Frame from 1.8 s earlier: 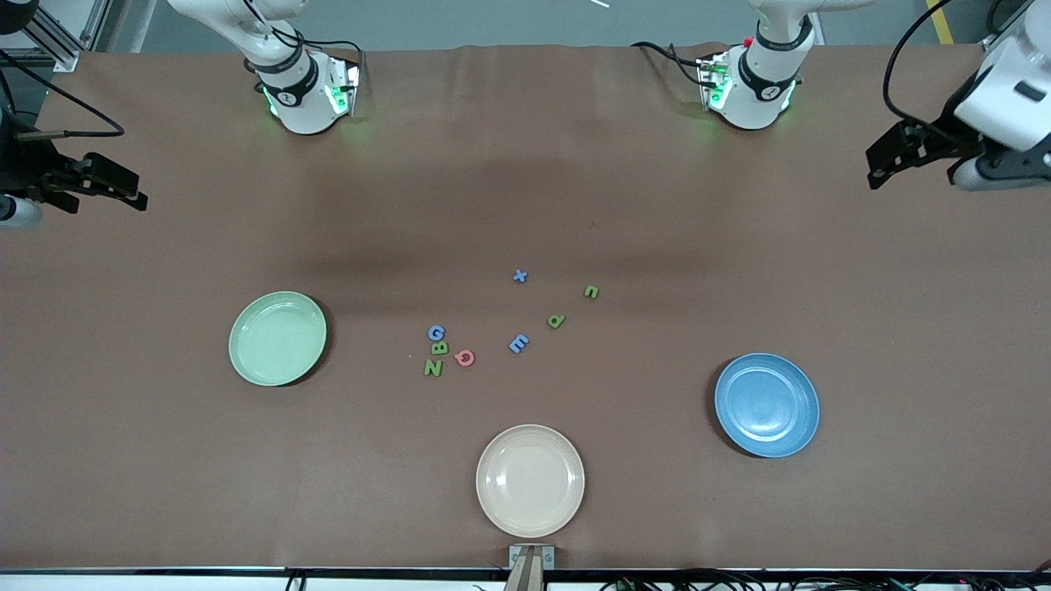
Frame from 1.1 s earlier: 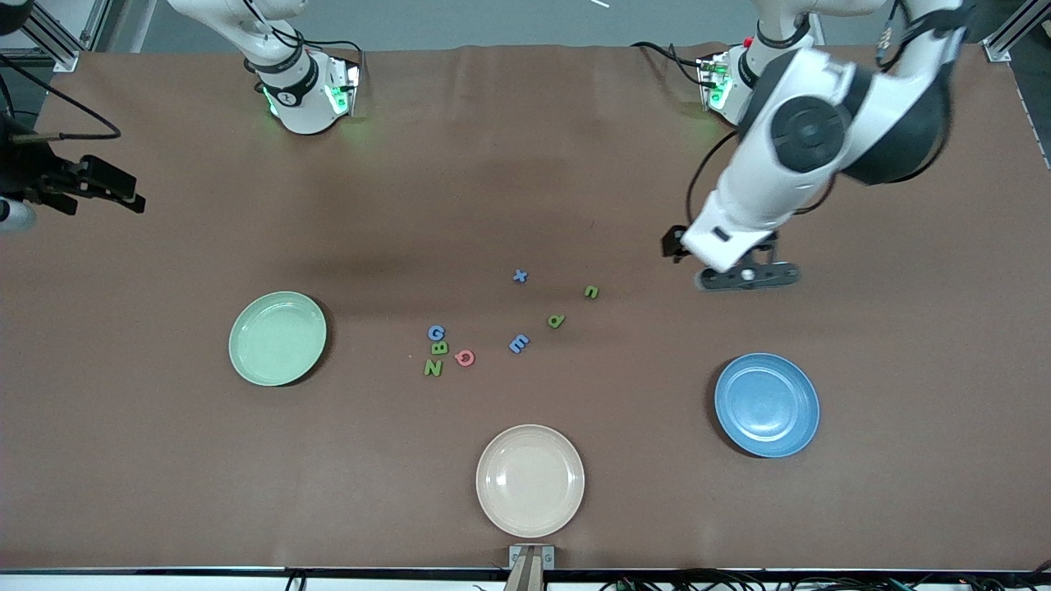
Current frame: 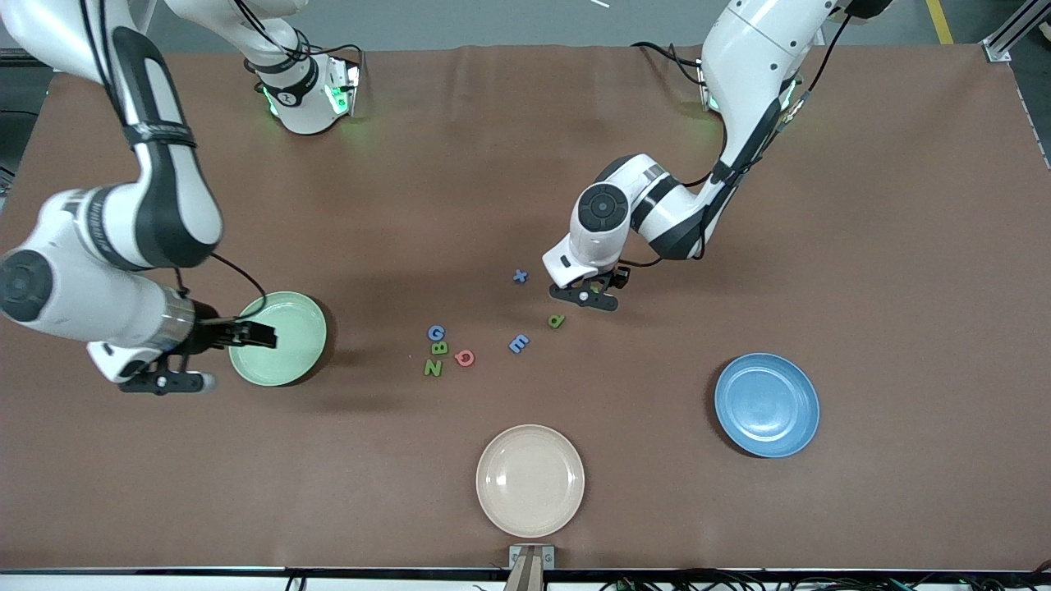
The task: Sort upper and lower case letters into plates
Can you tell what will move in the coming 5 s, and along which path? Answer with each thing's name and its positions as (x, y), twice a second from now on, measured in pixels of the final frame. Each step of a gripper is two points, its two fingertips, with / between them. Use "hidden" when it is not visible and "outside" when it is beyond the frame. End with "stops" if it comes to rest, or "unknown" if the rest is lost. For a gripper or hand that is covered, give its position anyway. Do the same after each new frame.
green letter u: hidden hidden (591, 292) hidden hidden hidden hidden hidden hidden (773, 399) (773, 399)
robot's left gripper: (573, 279)/(604, 286) (573, 282)/(599, 288) (576, 289)/(602, 296) (582, 292)/(593, 295) (608, 316)/(620, 317) (714, 373)/(727, 372) (770, 396)/(785, 394) (747, 401)/(789, 397) (641, 367)/(685, 355) (574, 338)/(611, 321) (550, 326)/(579, 308)
robot's right gripper: (224, 342)/(272, 342) (331, 354)/(376, 361) (395, 360)/(429, 367) (414, 367)/(443, 373) (423, 368)/(442, 372) (391, 375)/(405, 378) (301, 363)/(317, 364) (272, 329)/(286, 330) (263, 330)/(299, 332) (346, 342)/(388, 352) (402, 349)/(436, 358)

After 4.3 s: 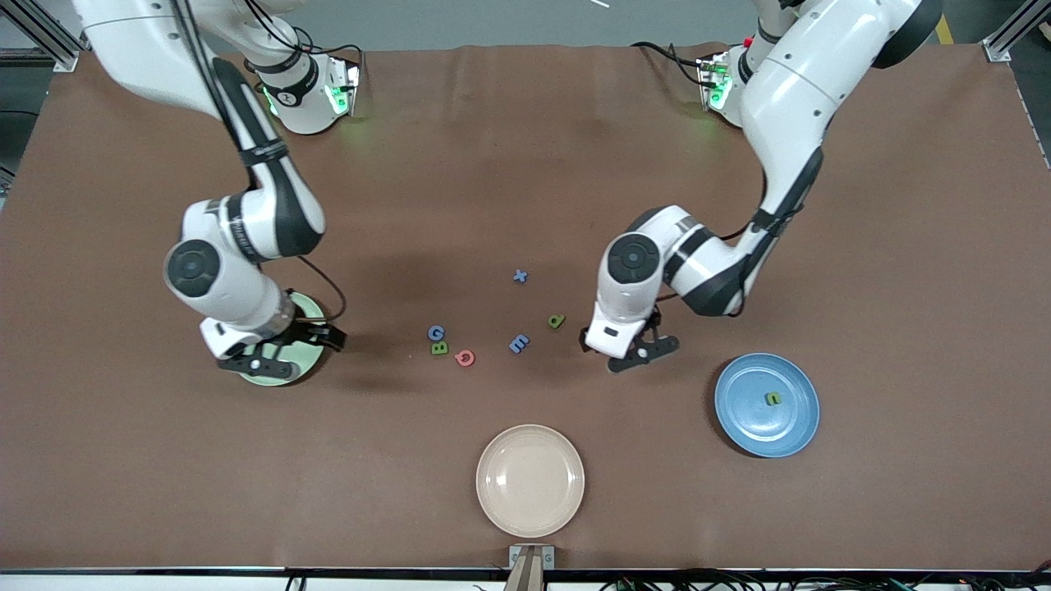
green letter B: (438, 348) (438, 348) (438, 348) (438, 348) (437, 349) hidden hidden hidden (296, 337) stops
green letter p: (557, 320) hidden hidden hidden hidden hidden hidden hidden (755, 399) stops
robot's left gripper: (597, 348)/(637, 333) (558, 328)/(589, 310) (545, 325)/(572, 309) (546, 326)/(567, 314) (554, 335)/(568, 327) (645, 385)/(662, 377) (739, 394)/(756, 387) (738, 399)/(772, 384) (633, 377)/(673, 355) (561, 369)/(593, 343) (512, 365)/(537, 340)
robot's right gripper: (295, 340)/(339, 347) (391, 348)/(428, 358) (418, 346)/(452, 352) (424, 344)/(458, 350) (425, 344)/(453, 348) (425, 350)/(440, 351) (338, 359)/(354, 358) (287, 337)/(303, 335) (276, 333)/(312, 329) (344, 331)/(387, 334) (415, 329)/(455, 333)

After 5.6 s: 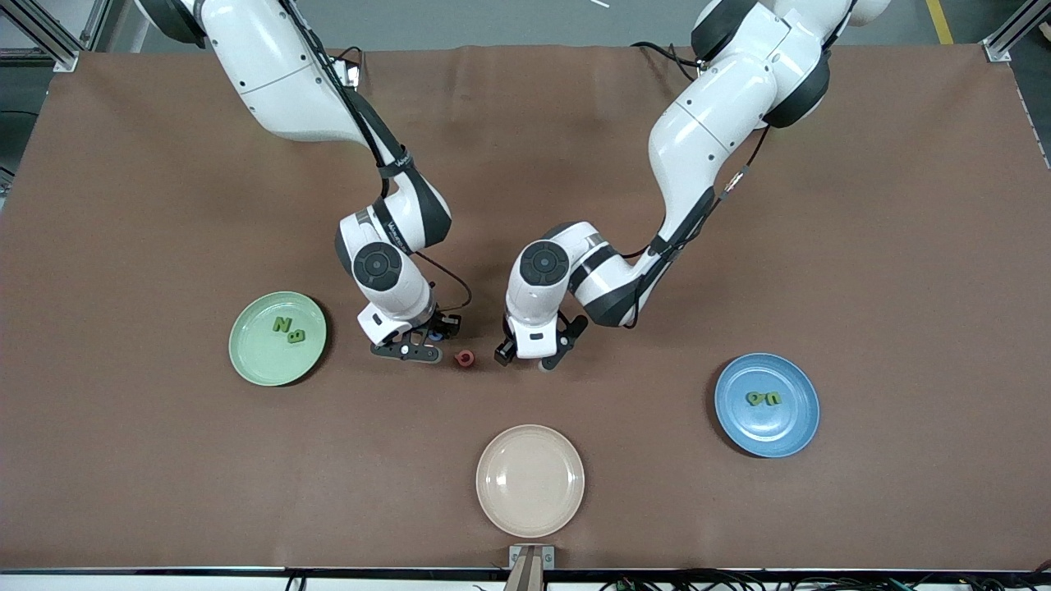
blue letter G: (435, 332) hidden hidden hidden (268, 348) (268, 348) (268, 348) (268, 348) (268, 348) (268, 348) hidden
robot's left gripper: (508, 358)/(528, 333) (509, 357)/(528, 335) (509, 354)/(522, 338) (513, 357)/(525, 343) (562, 393)/(575, 378) (649, 398)/(665, 385) (727, 384)/(746, 376) (746, 384)/(769, 377) (696, 366)/(739, 350) (601, 326)/(634, 307) (538, 297)/(562, 276)
robot's right gripper: (425, 332)/(448, 334) (425, 333)/(440, 334) (337, 348)/(353, 348) (248, 353)/(264, 349) (250, 347)/(271, 341) (296, 351)/(339, 350) (430, 339)/(471, 346) (440, 350)/(476, 358) (446, 354)/(476, 361) (440, 364)/(459, 368) (347, 376)/(368, 377)

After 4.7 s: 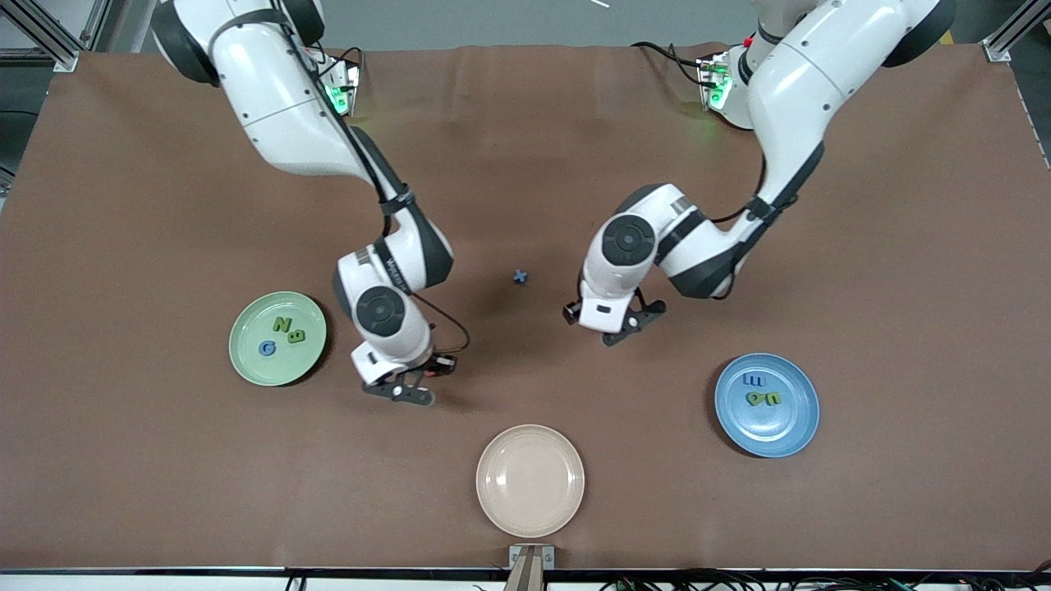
robot's left gripper: (578, 317)/(609, 298) (528, 288)/(549, 267) (520, 279)/(533, 257) (519, 281)/(530, 259) (517, 283)/(527, 261) (516, 287)/(525, 269) (518, 288)/(523, 279) (554, 325)/(562, 316) (663, 390)/(674, 383) (740, 398)/(753, 394) (760, 388)/(773, 385)
robot's right gripper: (419, 367)/(438, 371) (318, 373)/(339, 374) (277, 358)/(297, 356) (262, 357)/(295, 354) (227, 336)/(274, 335) (144, 315)/(199, 316) (102, 316)/(158, 319) (137, 309)/(195, 307) (122, 288)/(181, 287) (97, 271)/(156, 273) (94, 256)/(154, 257)

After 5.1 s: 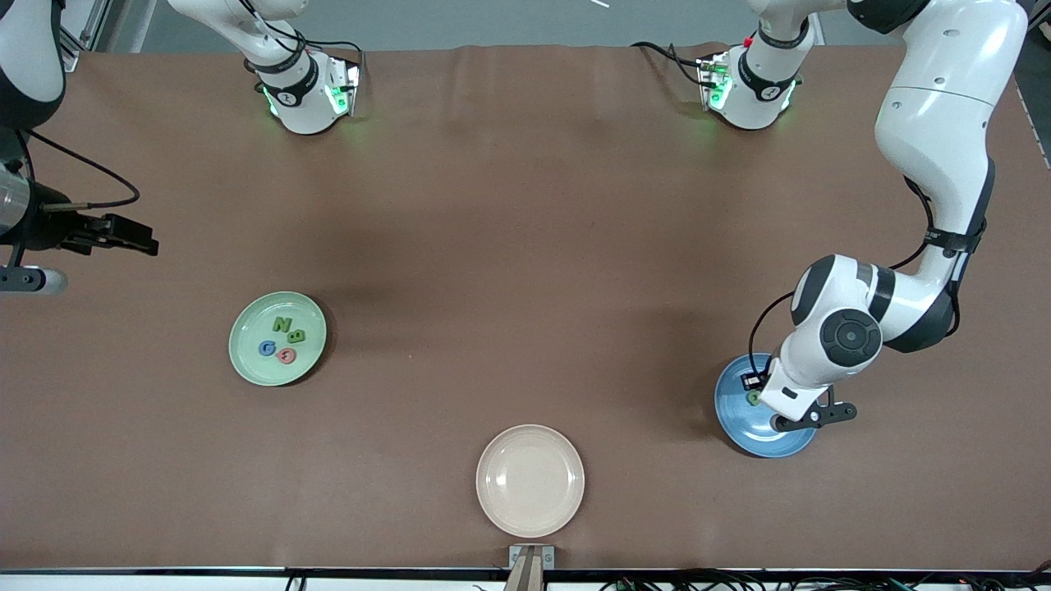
robot's left gripper: (761, 386)/(774, 384) (766, 378)/(779, 376) (767, 377)/(780, 376) (767, 377)/(779, 376) (766, 380)/(779, 378) (765, 382)/(777, 380) (766, 384)/(788, 382) (771, 381)/(822, 376) (805, 353)/(862, 342) (831, 305)/(893, 290) (854, 241)/(925, 231)
robot's right gripper: (94, 249)/(154, 250) (103, 229)/(164, 228) (91, 215)/(153, 215) (89, 216)/(152, 215) (90, 218)/(152, 218) (85, 223)/(148, 222) (79, 223)/(142, 222) (79, 221)/(142, 220) (86, 220)/(149, 219) stops

